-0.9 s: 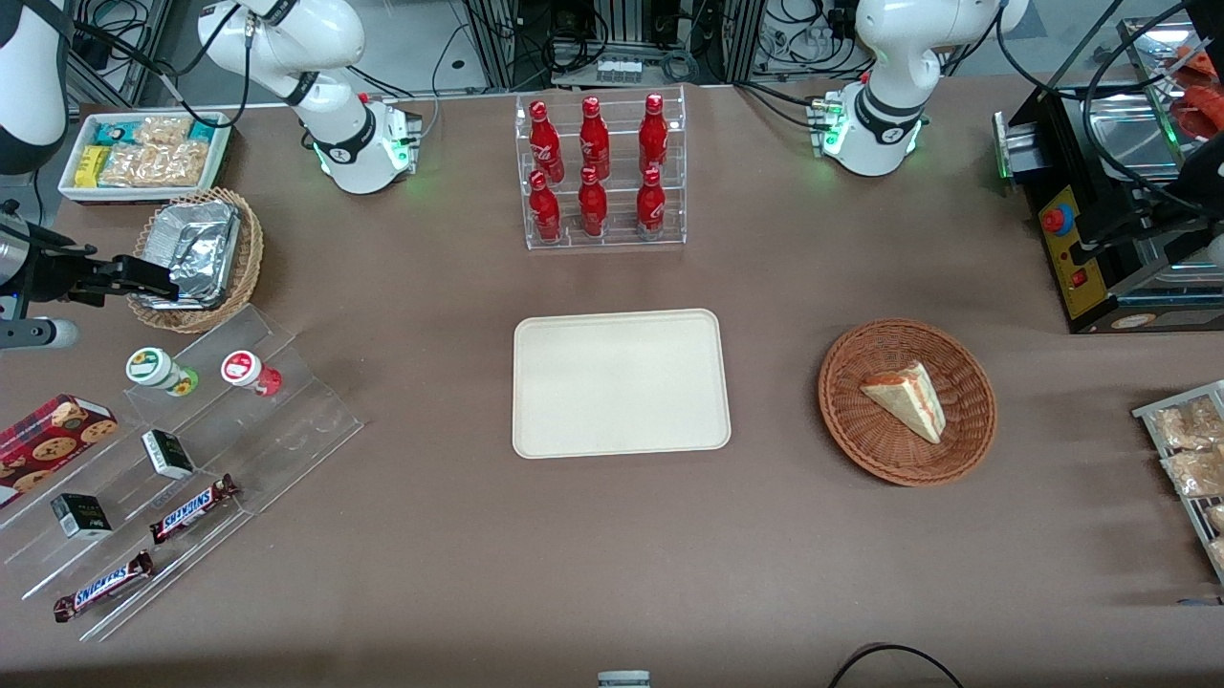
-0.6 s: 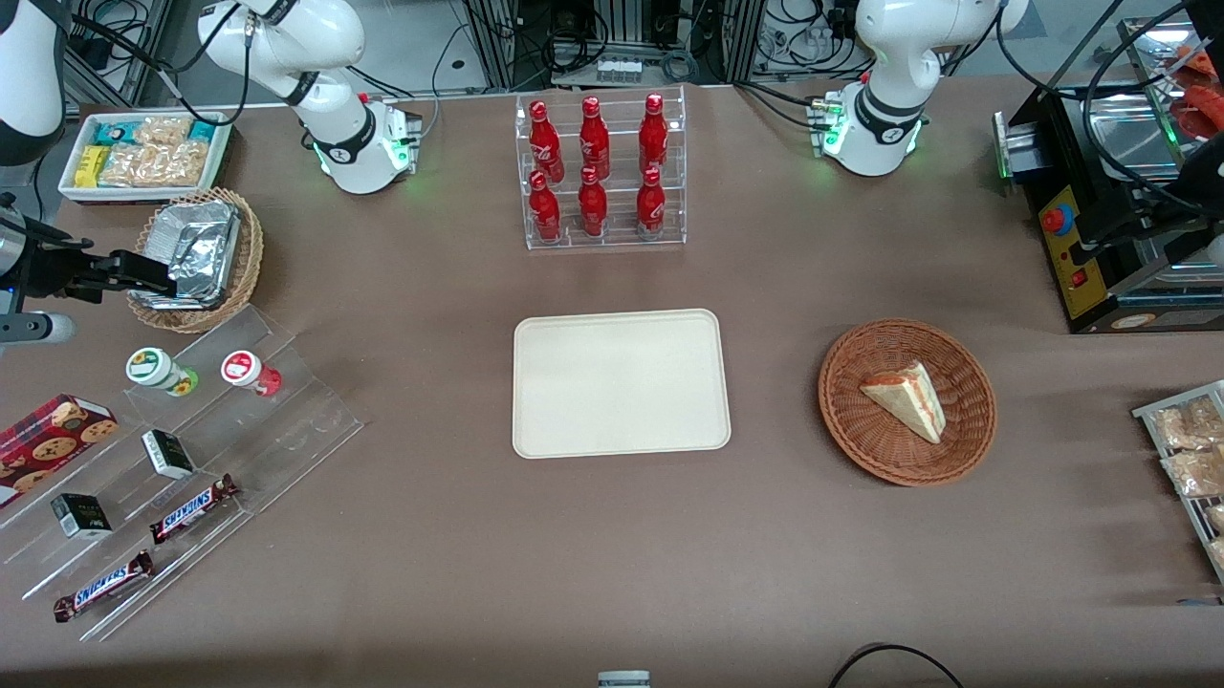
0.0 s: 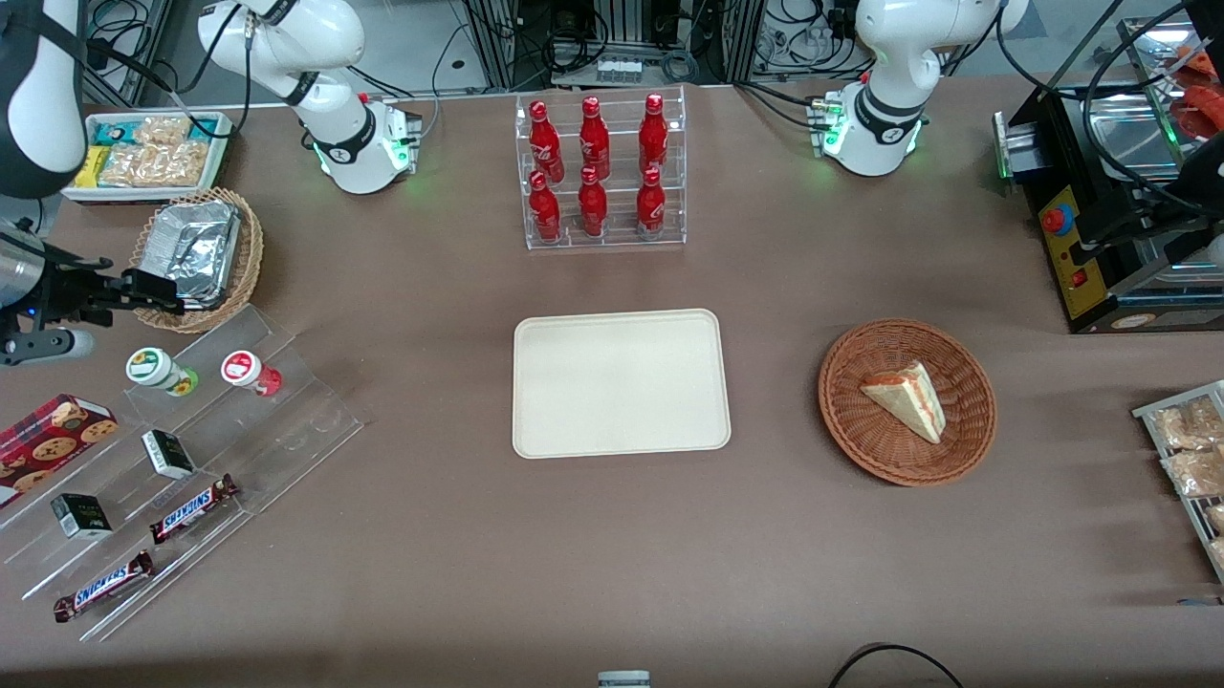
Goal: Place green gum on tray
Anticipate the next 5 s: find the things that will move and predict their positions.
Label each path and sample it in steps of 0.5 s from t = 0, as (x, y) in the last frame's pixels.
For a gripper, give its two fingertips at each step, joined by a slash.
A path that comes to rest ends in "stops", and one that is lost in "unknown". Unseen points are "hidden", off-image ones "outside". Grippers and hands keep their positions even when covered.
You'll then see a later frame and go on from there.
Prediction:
green gum bottle with white lid: (161, 371) (161, 371) (161, 371) (161, 371) (158, 371) (150, 371) (167, 369) (244, 366) (319, 363) hidden hidden
gripper: (114, 319)/(180, 309) (101, 355)/(162, 328) (101, 370)/(158, 334) (111, 373)/(165, 338) (130, 378)/(178, 346) (141, 375)/(172, 354) (128, 374)/(161, 351) (219, 369)/(253, 348) (341, 357)/(375, 342) (456, 360)/(490, 353) (541, 355)/(573, 354)

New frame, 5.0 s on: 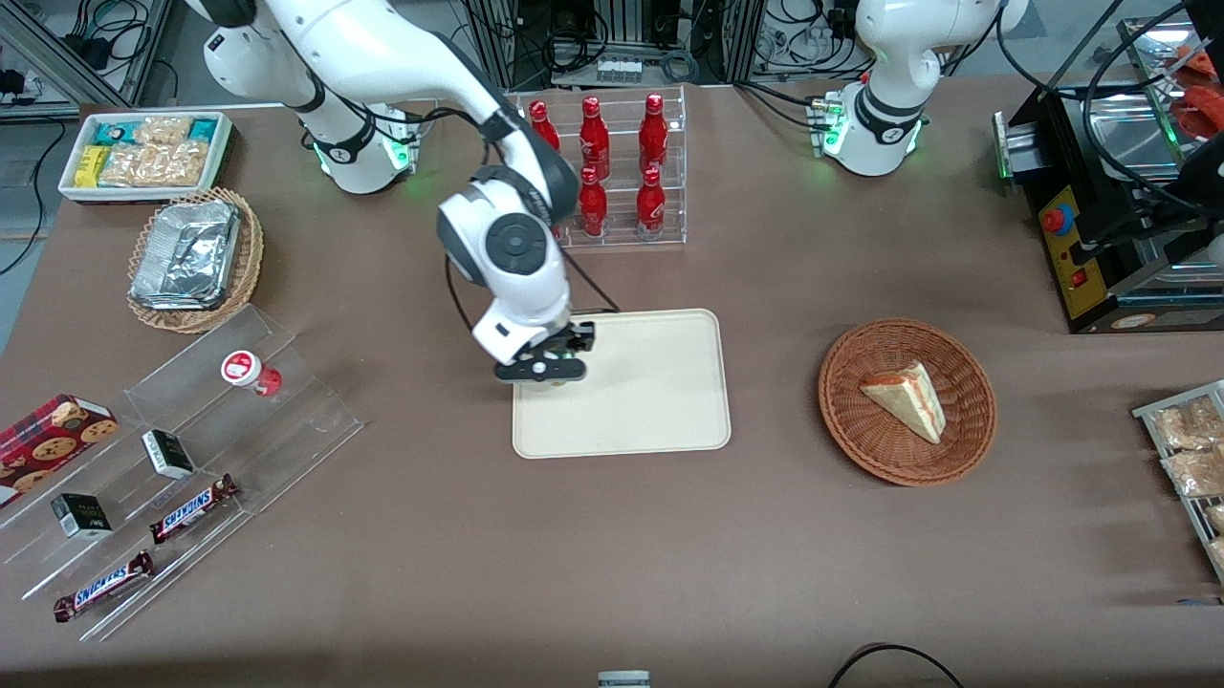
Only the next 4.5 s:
gripper: (541, 355)/(573, 354) (578, 366)/(609, 366) (592, 369)/(623, 370) (588, 373)/(634, 372) (587, 372)/(637, 370) (582, 371)/(632, 367) (546, 346)/(600, 339) (457, 345)/(516, 332) (348, 368)/(408, 353) (223, 365)/(284, 359)

